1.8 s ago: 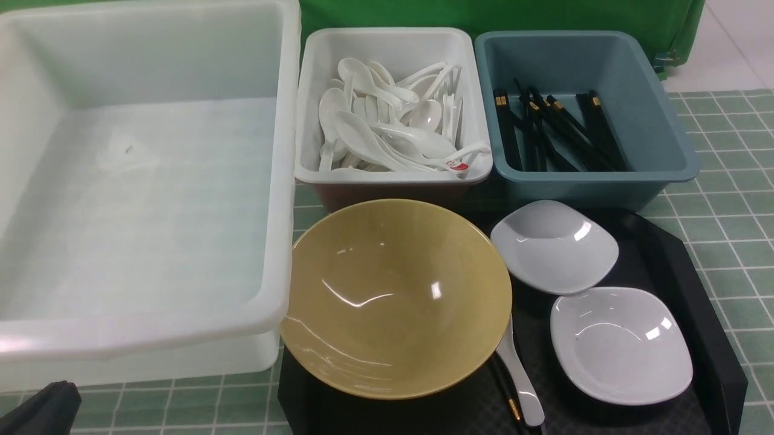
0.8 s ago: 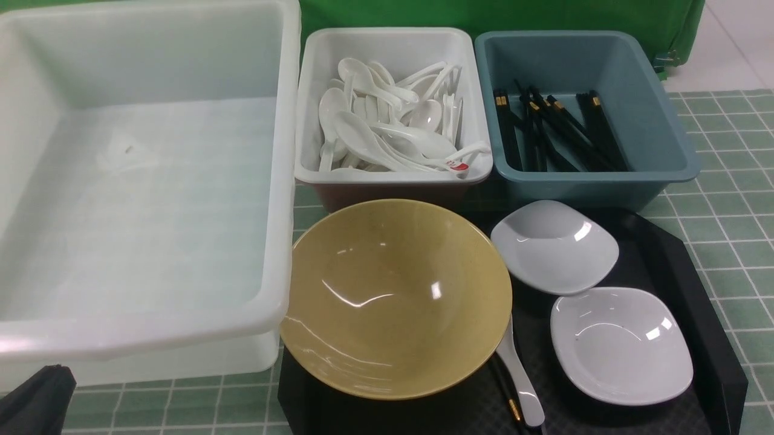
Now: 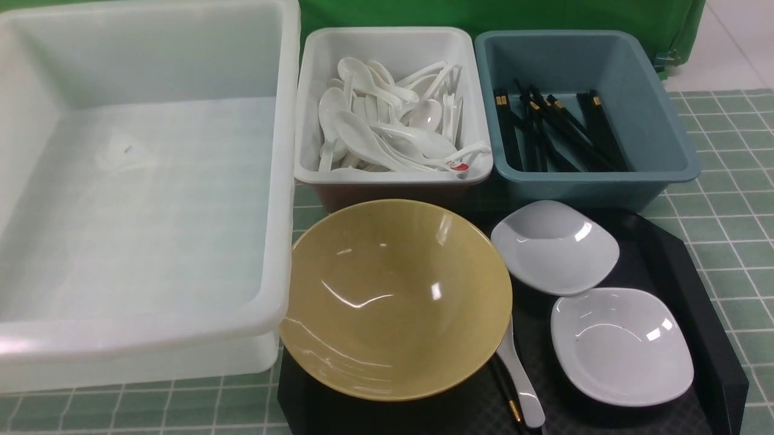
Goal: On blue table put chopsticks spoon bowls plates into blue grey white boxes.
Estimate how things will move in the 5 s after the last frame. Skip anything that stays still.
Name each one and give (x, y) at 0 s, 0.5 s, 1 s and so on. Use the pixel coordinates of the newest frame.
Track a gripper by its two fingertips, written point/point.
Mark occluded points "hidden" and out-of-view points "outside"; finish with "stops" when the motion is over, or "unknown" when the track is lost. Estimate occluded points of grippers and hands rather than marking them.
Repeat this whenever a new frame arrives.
large yellow bowl: (395, 298) (395, 298) (395, 298) (413, 305) (456, 320) (441, 296) (458, 314) (479, 318) (407, 288) (192, 215) (62, 185)
white soup spoon: (507, 356) (507, 356) (507, 356) (511, 356) (521, 356) (521, 356) (524, 359) (540, 363) (554, 365) stops
black chopstick with gold band: (486, 338) (486, 338) (486, 338) (486, 338) hidden (499, 336) hidden hidden hidden hidden (525, 335)
black chopstick: (496, 341) (496, 341) (496, 341) (509, 341) (541, 342) (541, 342) (541, 342) (556, 345) (571, 348) stops
robot's left gripper: outside (78, 127)/(78, 127) (427, 255)/(428, 255) (485, 328)/(486, 328) (544, 286)/(550, 290) (388, 228)/(422, 256) (387, 218)/(424, 242) (384, 254)/(419, 275) (422, 201)/(424, 202) outside outside
robot's right gripper: outside outside (713, 359)/(716, 357) (694, 364)/(698, 362) (694, 364)/(697, 362) (694, 363)/(698, 361) (692, 362)/(696, 360) (689, 360)/(693, 358) (687, 361)/(692, 358) (686, 362)/(692, 359) (681, 359)/(687, 356)

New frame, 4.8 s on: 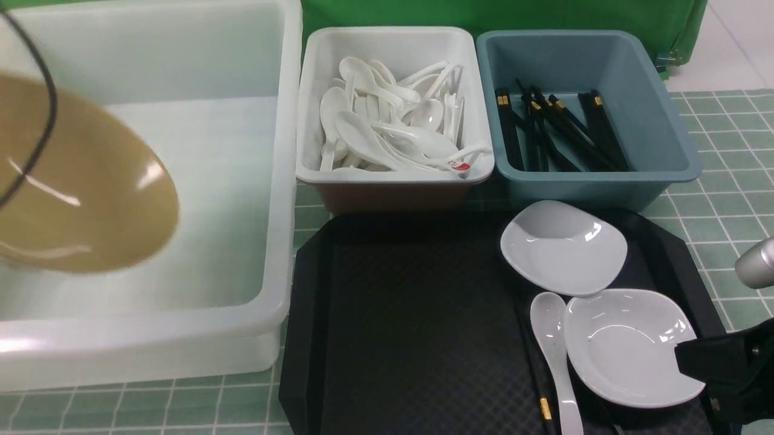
large yellow bowl: (63, 172) (60, 205) (57, 239) (57, 245) (57, 245) (57, 245) (57, 245) (57, 245) (57, 245) (55, 244) (47, 239)
small white dish: (634, 347) (634, 347) (634, 347) (634, 347) (634, 347) (634, 347) (626, 343) (602, 333) (503, 174) (194, 205) (207, 258)
small white dish: (564, 248) (564, 248) (564, 248) (564, 248) (564, 248) (564, 248) (560, 245) (548, 239) (525, 247) stops
white soup spoon: (556, 365) (556, 365) (556, 365) (556, 365) (556, 365) (556, 365) (550, 365) (530, 365) (517, 365) stops
black chopstick with gold band: (525, 335) (525, 335) (525, 335) (525, 335) (525, 335) (525, 335) (516, 335) (491, 336) (478, 336) stops
black chopstick: (573, 348) (573, 348) (573, 348) (573, 348) (573, 348) (573, 348) (564, 347) (538, 344) (528, 343) stops
robot's left gripper: outside outside outside (41, 236)/(51, 232) (1, 220)/(3, 219) outside outside outside stops
robot's right gripper: (683, 360)/(689, 357) (680, 359)/(687, 356) (679, 359)/(687, 356) (678, 360)/(687, 357) (676, 360)/(688, 354) (661, 322)/(700, 309) (643, 324)/(682, 314) (626, 323)/(637, 320) (582, 100)/(588, 98) (218, 175)/(223, 169) (222, 226)/(231, 213)

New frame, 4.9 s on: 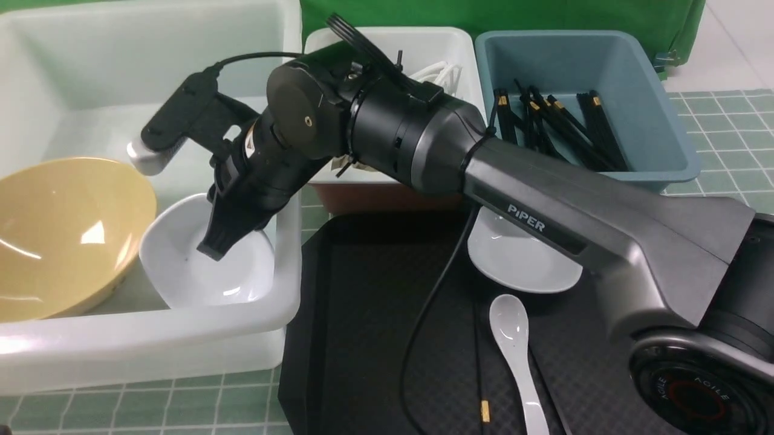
small white dish: (207, 253) (206, 280) (206, 280) (206, 280) (206, 280) (206, 280) (205, 281) (198, 283) stops
small white dish: (525, 247) (525, 247) (525, 247) (522, 247) (527, 228) (242, 175) (200, 259) (194, 274) (192, 280) stops
robot's left gripper: outside outside outside outside outside outside outside outside (258, 284)/(260, 285) (465, 315)/(472, 322) (504, 294)/(530, 323)
robot's right gripper: (226, 220)/(230, 214) (239, 181)/(274, 144) (550, 226)/(586, 211) (541, 265)/(574, 266) (575, 223)/(581, 221) (255, 79)/(262, 74) (210, 230)/(218, 217) (306, 114)/(342, 67) (593, 274)/(639, 237) (690, 377)/(739, 341) (660, 326)/(711, 298)

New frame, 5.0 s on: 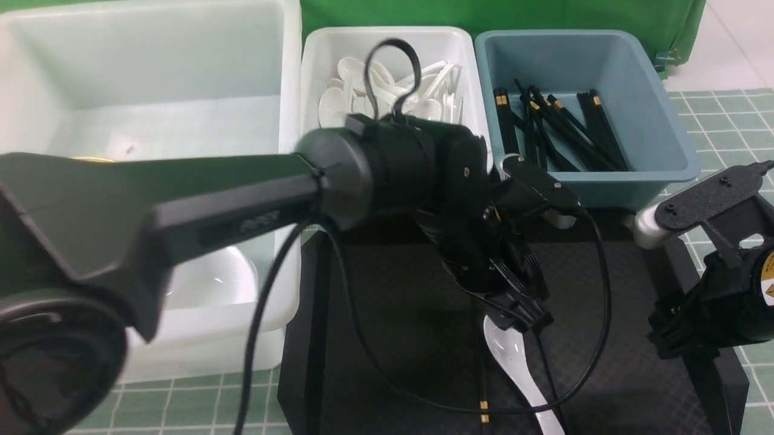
white soup spoon: (519, 370) (516, 349) (459, 136) (401, 122) (392, 135) stops
black chopstick with gold band: (478, 336) (472, 336) (469, 336) (469, 336) (469, 336) (469, 336) (469, 336) (469, 336) (469, 336) (469, 336) (462, 352)
black chopstick: (538, 342) (538, 342) (538, 342) (538, 342) (538, 342) (539, 342) (542, 331) (560, 233) (584, 87) (573, 117) (571, 123)
robot's left gripper: (504, 294)/(530, 323) (518, 317)/(520, 320) (463, 62)/(466, 64) (361, 65)/(391, 73) (394, 64)/(395, 64) (96, 341)/(96, 342) (48, 370)/(49, 370) (83, 359)/(84, 359) (81, 350)/(82, 350) stops
robot's right gripper: (660, 326)/(711, 298) (656, 322)/(708, 295) (652, 318)/(703, 292) (632, 314)/(685, 292) (555, 337)/(592, 324) (523, 352)/(558, 339) (543, 368)/(558, 358) (572, 272)/(577, 268) (590, 55)/(608, 56) (489, 311)/(524, 297) (457, 355)/(473, 346)

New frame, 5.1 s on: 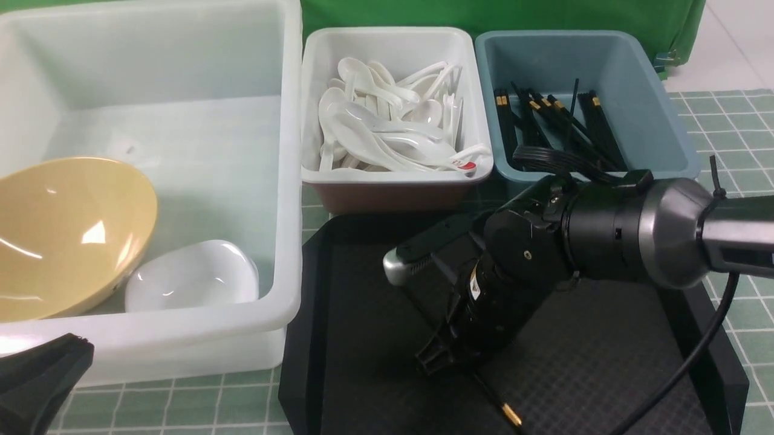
black chopstick with gold band: (460, 356) (525, 70) (538, 101) (535, 133) stops
robot's left gripper: (80, 349)/(81, 349) (77, 338)/(77, 338) (77, 339)/(78, 340) (77, 339)/(78, 340) (77, 339)/(78, 340) (78, 340)/(79, 341) (78, 341)/(78, 341) (78, 341)/(79, 341) (49, 383)/(49, 383) (75, 393)/(76, 393) (75, 393)/(76, 393)
robot's right gripper: (459, 359)/(465, 354) (515, 71)/(522, 67) (584, 93)/(615, 91) (639, 169)/(643, 165) (692, 336)/(695, 333) outside outside stops

